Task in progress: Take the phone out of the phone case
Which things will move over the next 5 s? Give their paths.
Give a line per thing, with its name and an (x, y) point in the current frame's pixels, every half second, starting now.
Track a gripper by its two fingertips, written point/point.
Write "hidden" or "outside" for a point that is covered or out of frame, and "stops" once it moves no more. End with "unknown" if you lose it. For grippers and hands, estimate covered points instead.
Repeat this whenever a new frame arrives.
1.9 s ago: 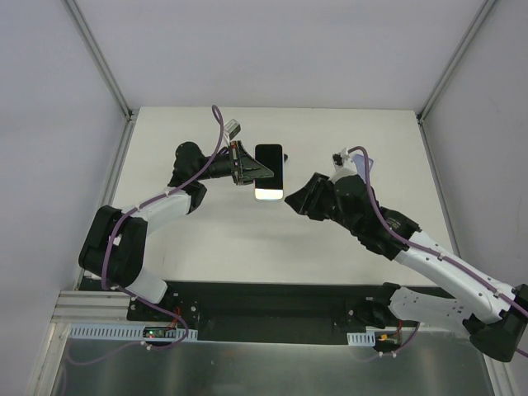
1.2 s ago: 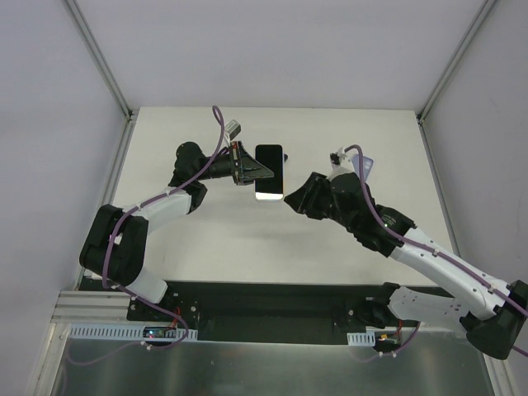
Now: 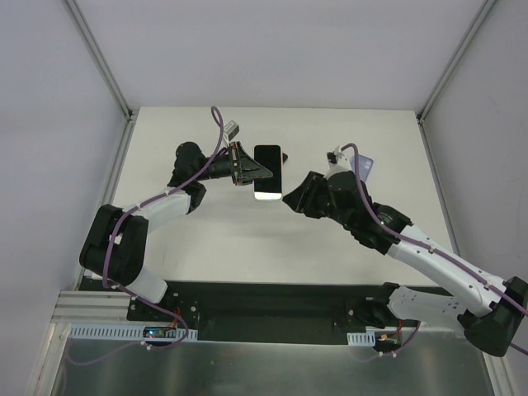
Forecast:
light blue phone: (267, 172) (264, 169) (261, 166) (258, 162) (255, 157) (252, 148) (263, 160) (276, 189) (288, 218) (276, 213) (273, 211)
translucent beige phone case: (268, 172) (264, 169) (261, 166) (258, 162) (255, 157) (253, 149) (264, 161) (276, 189) (288, 218) (277, 213) (274, 211)
robot's left gripper: (272, 175)/(272, 174) (268, 172)/(268, 171) (268, 172)/(268, 171) (266, 167)/(266, 165) (263, 160)/(263, 158) (260, 149)/(259, 147) (272, 184)/(274, 173) (264, 211)/(276, 201) (268, 228)/(284, 220) (259, 234)/(273, 225) (261, 229)/(272, 223)
robot's right gripper: (284, 197)/(293, 200) (279, 194)/(288, 196) (275, 192)/(284, 194) (271, 184)/(278, 187) (257, 177)/(262, 181) (252, 160)/(252, 161) (270, 173)/(271, 174) (308, 215)/(310, 216) (292, 223)/(294, 224) (279, 222)/(280, 222) (272, 220)/(274, 220)

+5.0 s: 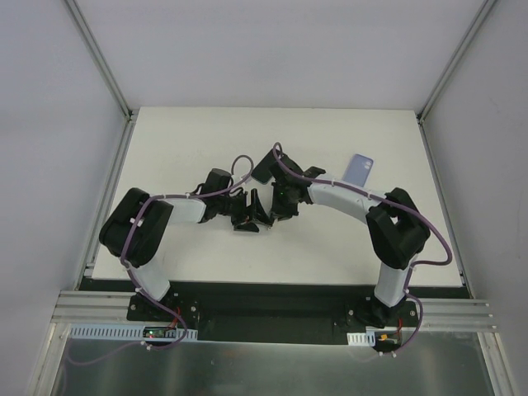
light blue phone: (273, 211) (272, 211) (271, 211) (271, 211) (271, 211) (272, 211) (272, 209) (259, 196) (233, 197) (199, 199) (205, 199)
translucent beige phone case: (274, 211) (273, 211) (272, 211) (272, 211) (272, 211) (279, 217) (292, 225) (312, 223) (314, 227) stops
robot's left gripper: (261, 229)/(272, 223) (267, 224)/(272, 222) (265, 222)/(269, 221) (264, 220)/(268, 221) (266, 220)/(267, 220) (265, 223)/(266, 223) (259, 214)/(261, 214) (253, 199)/(254, 199) (229, 200)/(231, 200) (203, 212)/(204, 211) (201, 219)/(217, 206)
robot's right gripper: (272, 220)/(274, 220) (273, 220)/(274, 221) (272, 220)/(273, 220) (271, 220)/(273, 220) (271, 219)/(272, 220) (272, 224)/(274, 224) (292, 242)/(293, 241) (316, 238)/(318, 238) (310, 236)/(332, 243) (324, 236)/(348, 244) (334, 238)/(361, 247)

